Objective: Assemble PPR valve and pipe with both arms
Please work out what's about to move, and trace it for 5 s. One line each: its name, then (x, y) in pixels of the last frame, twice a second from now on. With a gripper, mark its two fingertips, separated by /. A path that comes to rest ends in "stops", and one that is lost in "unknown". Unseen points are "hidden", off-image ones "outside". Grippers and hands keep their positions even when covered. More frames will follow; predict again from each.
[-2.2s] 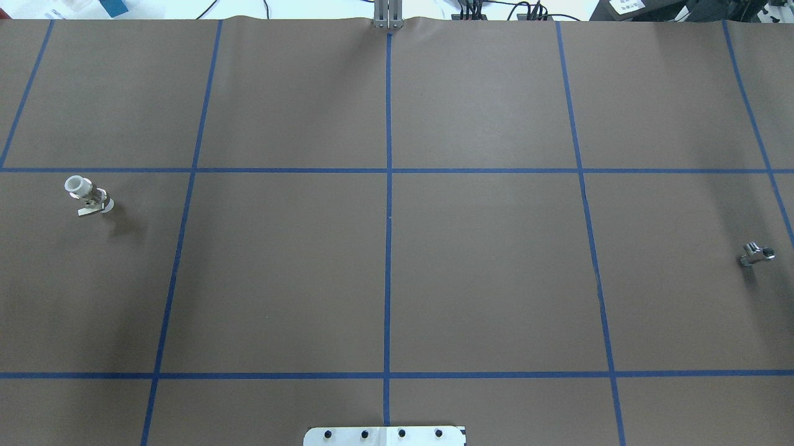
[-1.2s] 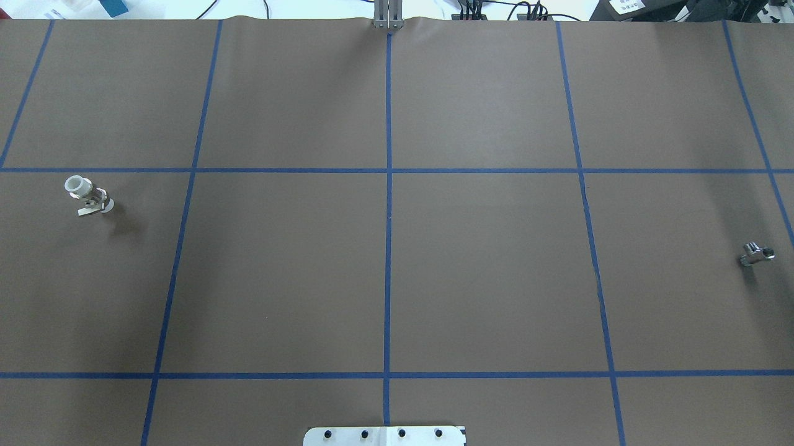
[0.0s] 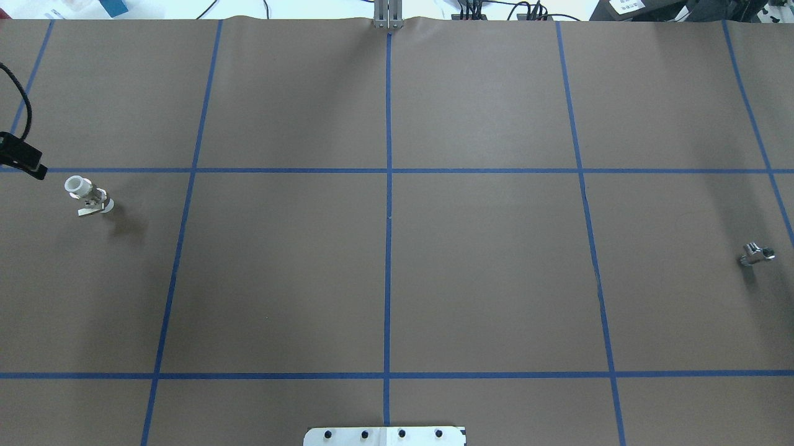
white PPR valve with metal handle: (89, 196) (89, 196) (89, 196) (89, 196) (89, 196) (89, 196) (91, 193) (138, 175) (227, 164) (333, 168) (382, 172)
robot's left gripper: outside/(42, 174) (27, 178)/(77, 183) (42, 182)/(90, 187) (48, 185)/(95, 190) (54, 188)/(99, 193) (63, 190)/(96, 193) (71, 190)/(94, 191) (95, 165)/(119, 166) (213, 160)/(238, 160) (334, 164)/(359, 164) (369, 168)/(392, 168)

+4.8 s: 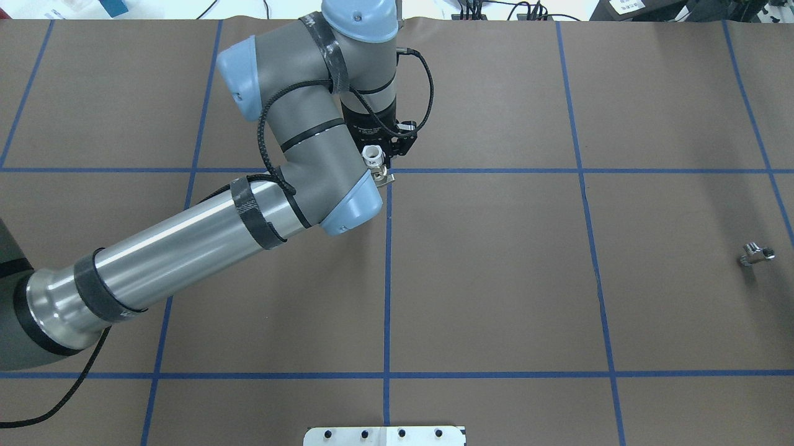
white PPR valve with metal handle: (377, 167) (387, 177) (386, 185) (388, 190) stops
robot's left gripper: (359, 163)/(383, 163) (371, 174)/(394, 175) (371, 182)/(393, 182) (374, 186)/(396, 187) (374, 189)/(396, 189) (374, 190)/(396, 191) (373, 192)/(397, 192) (359, 190)/(404, 191) (363, 188)/(409, 189) (360, 177)/(410, 176) (270, 169)/(325, 172)
robot's right gripper: outside outside outside outside outside outside outside outside outside outside (777, 161)/outside

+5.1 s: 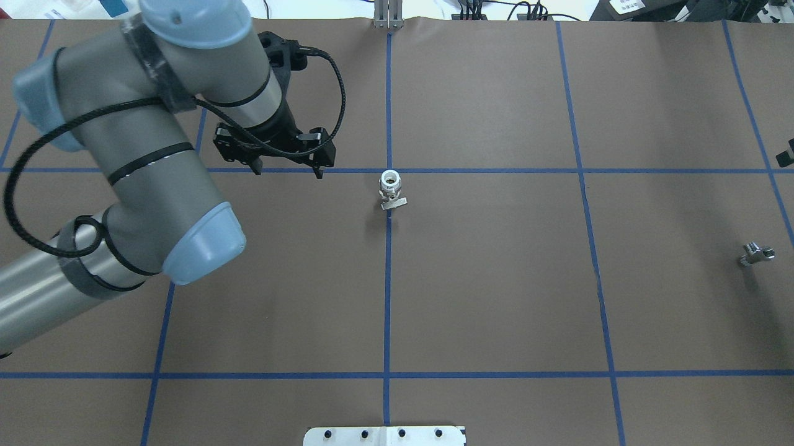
small chrome pipe fitting: (757, 254) (757, 254) (757, 254) (757, 254) (757, 254) (757, 254) (757, 254) (756, 246) (721, 197) (612, 98) (530, 76)
robot's left gripper: (262, 168)/(318, 172) (234, 168)/(291, 173) (233, 167)/(290, 173) (233, 168)/(290, 173) (234, 168)/(291, 173) (235, 168)/(292, 174) (236, 170)/(292, 175) (235, 171)/(292, 176) (220, 170)/(276, 177) (141, 146)/(193, 164) (67, 127)/(117, 149)
robot's right gripper: (772, 168)/outside (745, 229)/(788, 221) (745, 255)/(786, 244) (742, 260)/(772, 251) (744, 264)/(769, 256) (743, 264)/(766, 256) (744, 263)/(762, 256) (744, 258)/(755, 254) (716, 193)/(727, 191) (608, 96)/(623, 95) (458, 89)/(474, 89)

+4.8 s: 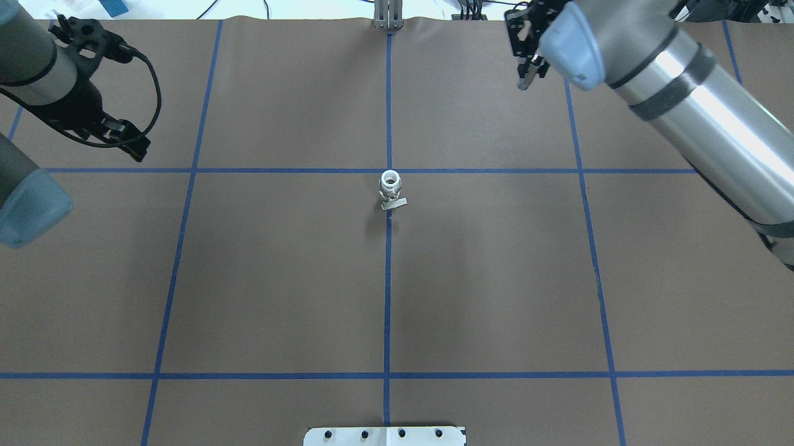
robot's left gripper: (92, 135)/(142, 156) (63, 126)/(114, 147) stops
robot's right gripper: (518, 78)/(533, 78) (410, 118)/(426, 118) (378, 149)/(393, 149) (374, 162)/(389, 161) (377, 169)/(392, 167) (379, 169)/(393, 168) stops

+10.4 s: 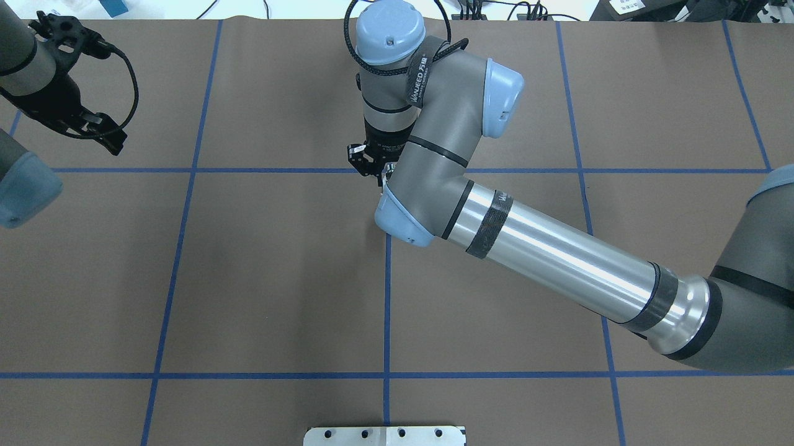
robot's left gripper: (66, 129)/(116, 150) (66, 129)/(116, 150) (64, 128)/(114, 149) (17, 115)/(68, 135) outside outside outside outside outside outside outside
robot's right gripper: (379, 184)/(399, 182) (365, 175)/(410, 172) (384, 141)/(438, 140) (553, 102)/(611, 92) (724, 122)/(778, 111) (787, 143)/outside outside outside outside stops

